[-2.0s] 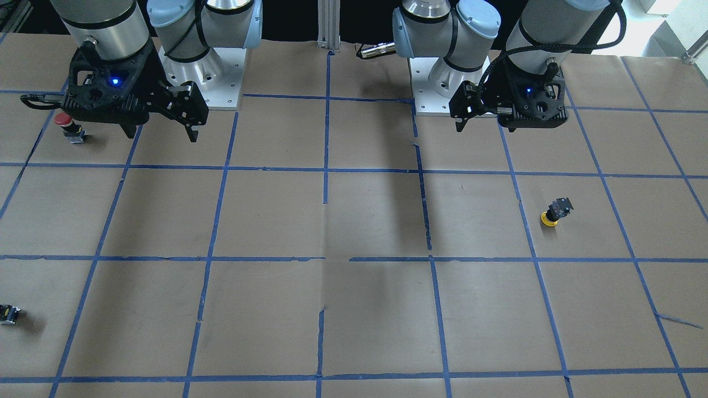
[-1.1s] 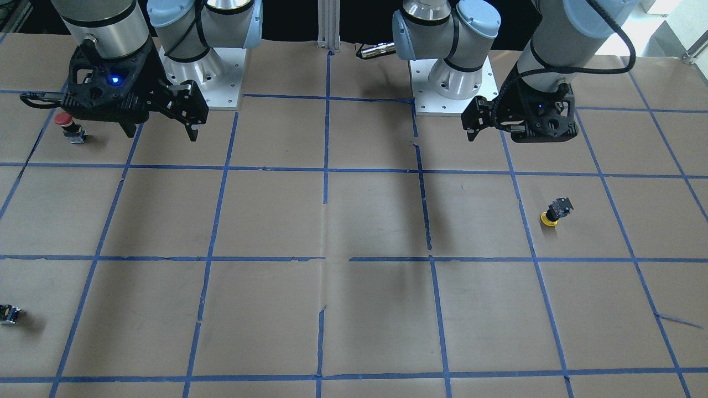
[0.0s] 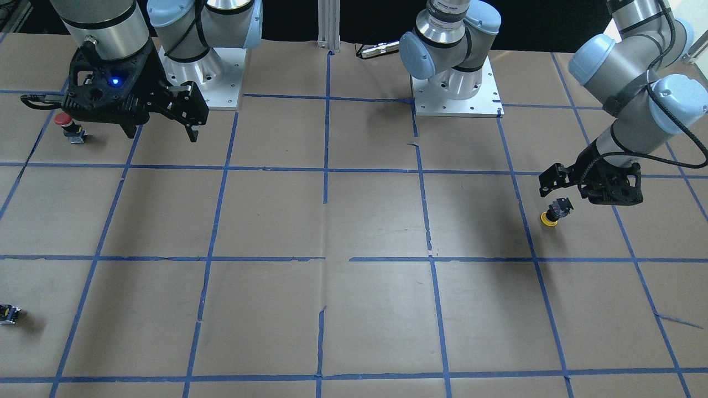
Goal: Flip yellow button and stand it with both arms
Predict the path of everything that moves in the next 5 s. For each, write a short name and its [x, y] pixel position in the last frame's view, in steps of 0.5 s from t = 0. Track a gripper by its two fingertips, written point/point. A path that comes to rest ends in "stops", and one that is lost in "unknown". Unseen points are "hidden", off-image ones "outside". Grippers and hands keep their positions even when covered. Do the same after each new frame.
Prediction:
yellow push button: [556, 211] [556, 211] [556, 211] [556, 211] [556, 211] [542, 208] [503, 197] [447, 176] [386, 158] [325, 140] [308, 140]
robot's left gripper: [579, 195]/[542, 193] [585, 197]/[550, 194] [582, 202]/[551, 200] [574, 204]/[548, 202] [566, 205]/[551, 204] [560, 207]/[547, 205] [510, 188]/[499, 187] [454, 167]/[449, 166] [403, 148]/[402, 146] [326, 126]/[328, 126] [308, 131]/[313, 134]
robot's right gripper: [193, 138]/[136, 135] [193, 138]/[136, 134] [193, 137]/[136, 133] [192, 136]/[135, 132] [192, 136]/[136, 132] [193, 136]/[136, 132] [192, 135]/[136, 132] [196, 139]/[140, 138] [195, 133]/[154, 133] [221, 124]/[200, 126] [240, 111]/[229, 113]

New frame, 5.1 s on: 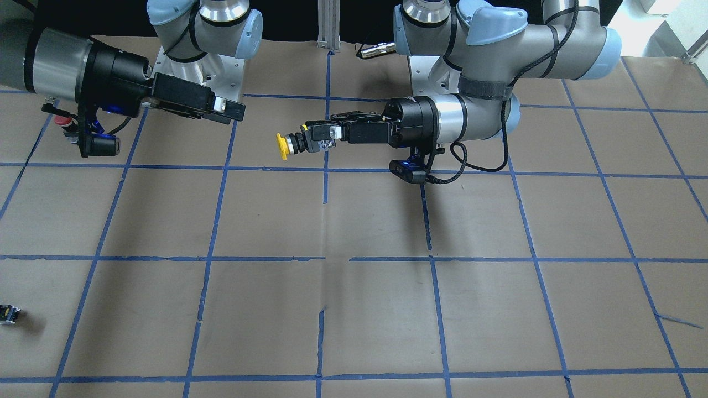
yellow push button: [305, 142] [297, 134] [291, 129] [290, 128] [283, 130] [277, 131] [254, 135] [190, 148] [141, 162] [103, 177] [74, 187]
robot's left gripper: [305, 130]/[310, 133] [288, 120]/[293, 124] [289, 116]/[293, 120] [289, 114]/[293, 117] [290, 114]/[295, 117] [291, 105]/[301, 112] [305, 86]/[310, 87] [391, 114]/[374, 110] [503, 142]/[462, 144] [536, 138]/[488, 139] [510, 137]/[461, 135]
robot's right gripper: [245, 115]/[233, 118] [281, 133]/[266, 137] [288, 135]/[273, 139] [286, 135]/[277, 138] [288, 134]/[281, 136] [287, 134]/[282, 136] [249, 152]/[245, 153] [184, 170]/[178, 168] [132, 165]/[119, 160] [102, 186]/[87, 181] [72, 202]/[56, 201]

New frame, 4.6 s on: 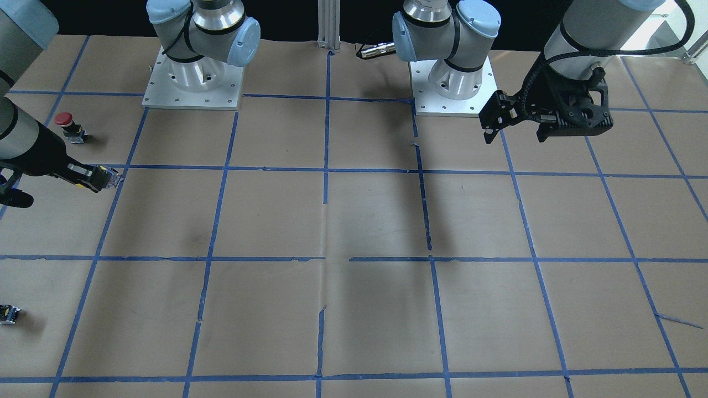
yellow push button: [97, 179] [70, 189] [43, 198] [30, 205] [36, 208] [42, 210] [47, 211] stops
robot's left gripper: [535, 138]/[487, 139] [506, 137]/[458, 135] [502, 136]/[453, 134] stops
robot's right gripper: [100, 189]/[84, 184] [67, 204]/[51, 203] [41, 207]/[24, 208] [35, 212]/[18, 214] [43, 214]/[26, 217] [49, 214]/[22, 219] [44, 202]/outside [19, 184]/outside [23, 150]/outside [135, 143]/[70, 148] [215, 143]/[156, 143]

